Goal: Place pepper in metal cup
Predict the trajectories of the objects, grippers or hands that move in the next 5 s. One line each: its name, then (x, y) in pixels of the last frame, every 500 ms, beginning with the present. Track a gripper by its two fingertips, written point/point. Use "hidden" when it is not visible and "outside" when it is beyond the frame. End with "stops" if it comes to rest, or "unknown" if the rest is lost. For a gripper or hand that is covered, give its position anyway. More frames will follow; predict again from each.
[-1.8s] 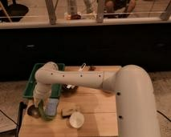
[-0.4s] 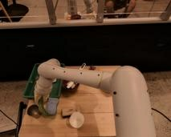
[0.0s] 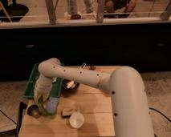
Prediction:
green chili pepper: (43, 108) (42, 108) (40, 108) (39, 108) (36, 109) (35, 109) (34, 109) (38, 110) (40, 110) stops
robot's right gripper: (38, 103)/(37, 103) (38, 103)/(36, 103) (36, 104)/(35, 104) (35, 105)/(33, 105) (32, 106)/(31, 106) (34, 106)/(25, 107) (40, 105)/(18, 108) (40, 104)/(18, 108) (41, 104)/(18, 107) stops

